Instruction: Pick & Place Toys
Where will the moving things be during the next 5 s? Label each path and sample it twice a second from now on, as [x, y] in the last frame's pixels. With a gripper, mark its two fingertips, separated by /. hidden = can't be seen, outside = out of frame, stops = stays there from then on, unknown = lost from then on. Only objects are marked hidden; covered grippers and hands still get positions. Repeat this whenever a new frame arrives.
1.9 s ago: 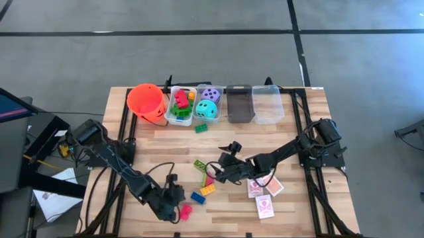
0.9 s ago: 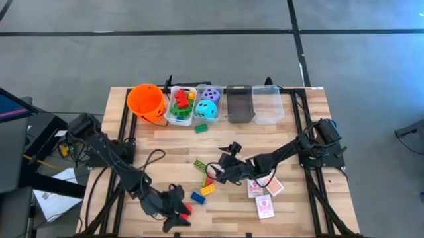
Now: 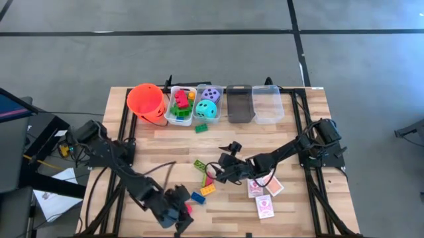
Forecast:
small red block: [186, 211] hidden [187, 210] hidden hidden [187, 198] hidden hidden hidden hidden hidden
robot's left gripper: [187, 212]/[192, 222] [170, 230]/outside [175, 211]/[184, 219] [178, 206]/[187, 214] [173, 199]/[181, 208] [180, 194]/[188, 203] [180, 196]/[188, 205] [180, 197]/[185, 204] [176, 170]/[180, 176] [172, 110]/[178, 115] [171, 91]/[179, 96]
robot's right gripper: [211, 164]/[219, 148] [212, 164]/[220, 148] [212, 163]/[220, 147] [213, 162]/[220, 146] [213, 162]/[220, 146] [213, 162]/[220, 146] [213, 162]/[221, 146] [213, 161]/[221, 146] [210, 162]/[218, 146] [202, 165]/[210, 147] [207, 171]/[214, 152]

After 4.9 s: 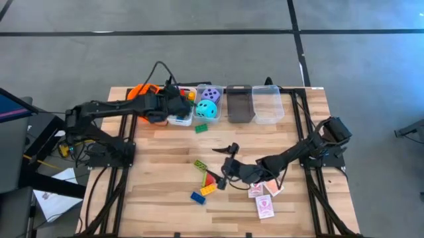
lime green brick: [200, 165] [200, 165] [200, 165] [200, 165] [200, 165] [200, 165] [200, 165] [200, 165] [201, 165] [201, 149] [201, 155]
robot's left gripper: [168, 93]/[175, 97] [172, 85]/[182, 91] [212, 133]/[214, 141] [207, 176]/[204, 187] [201, 161]/[198, 174] [199, 155]/[196, 167] [199, 159]/[195, 171] [204, 160]/[200, 172] [204, 165]/[202, 170] [208, 147]/[207, 153] [198, 163]/[196, 167]
robot's right gripper: [205, 168]/[212, 150] [212, 179]/[220, 159] [221, 186]/[229, 166] [239, 196]/[246, 176] [231, 186]/[241, 169] [227, 177]/[237, 161] [224, 169]/[235, 153] [223, 165]/[234, 150] [223, 166]/[234, 151] [223, 169]/[234, 153] [218, 172]/[224, 153]

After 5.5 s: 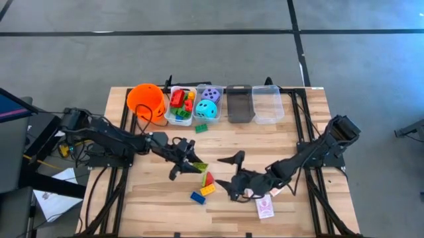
lime green brick: [200, 167] [207, 165] [214, 163] [218, 161] hidden hidden [236, 111] stops
robot's left gripper: [205, 167]/[202, 172] [218, 164]/[216, 169] [220, 165]/[218, 170] [212, 142]/[209, 156] [196, 129]/[196, 143] [194, 136]/[194, 149] [194, 138]/[194, 151] [195, 138]/[198, 150] [193, 127]/[199, 136] [197, 129]/[202, 139] [199, 132]/[204, 141]
robot's right gripper: [215, 180]/[217, 161] [212, 181]/[212, 161] [213, 172]/[213, 163] [222, 155]/[224, 151] [225, 120]/[228, 117] [239, 103]/[245, 100] [227, 125]/[235, 113] [224, 160]/[231, 147] stops

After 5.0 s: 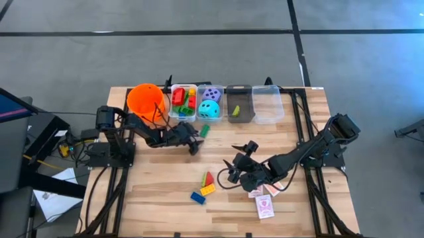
dark green brick: [205, 131] [205, 132] [205, 132] [209, 132] [210, 144] [211, 160] [213, 173] [219, 176] [224, 165] [229, 151] [233, 137]
robot's left gripper: [199, 132]/[204, 141] [200, 130]/[208, 138] [199, 128]/[208, 135] [203, 131]/[212, 137] [207, 138]/[211, 141] [210, 160]/[211, 166] [213, 171]/[213, 177] [218, 176]/[218, 181] [223, 173]/[222, 178] [224, 164]/[224, 175] [207, 128]/[211, 142]
robot's right gripper: [224, 159]/[232, 146] [224, 158]/[232, 146] [224, 158]/[232, 145] [224, 158]/[232, 145] [224, 158]/[232, 146] [223, 170]/[229, 155] [224, 189]/[226, 173] [223, 184]/[225, 169] [222, 181]/[224, 169] [225, 172]/[226, 167] [234, 138]/[238, 135]

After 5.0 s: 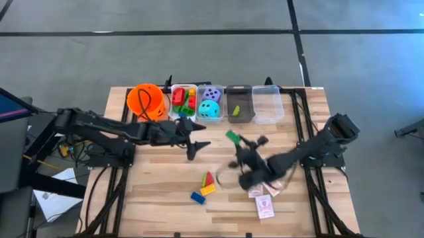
dark green brick: [233, 137] hidden hidden [243, 103] stops
robot's left gripper: [207, 128]/[211, 142] [199, 126]/[203, 138] [196, 129]/[200, 142] [198, 157]/[197, 170] [198, 185]/[193, 200] [201, 188]/[197, 202] [205, 195]/[200, 209] [202, 200]/[196, 213] [201, 203]/[193, 215] [201, 204]/[193, 216] [196, 201]/[187, 211]
robot's right gripper: [234, 138]/[238, 135] [243, 104]/[247, 101] [234, 119]/[243, 110] [226, 170]/[232, 157] [227, 172]/[235, 159] [228, 171]/[236, 159] [228, 170]/[236, 158] [228, 170]/[236, 158] [228, 170]/[236, 158] [229, 168]/[237, 156] [227, 162]/[236, 151]

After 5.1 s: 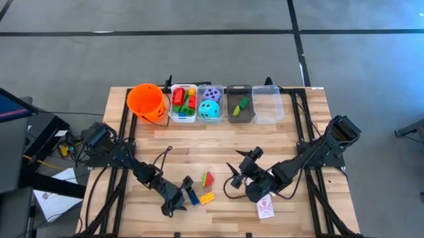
blue brick: [193, 197] [195, 192] [193, 191] [196, 168] [201, 140] [208, 113] [223, 102] [236, 96] stops
robot's left gripper: [195, 200]/[186, 210] [200, 191]/[192, 202] [197, 188]/[190, 199] [197, 186]/[192, 197] [205, 165]/[205, 169] [209, 111]/[211, 115] [238, 98]/[240, 101] [236, 98]/[240, 109] [217, 172]/[209, 182] [215, 169]/[213, 183] [213, 170]/[210, 183]
robot's right gripper: [227, 162]/[236, 151] [227, 163]/[235, 151] [227, 163]/[235, 151] [227, 163]/[235, 151] [223, 156]/[232, 144] [220, 155]/[228, 143] [217, 160]/[224, 146] [218, 165]/[225, 151] [218, 171]/[224, 157] stops

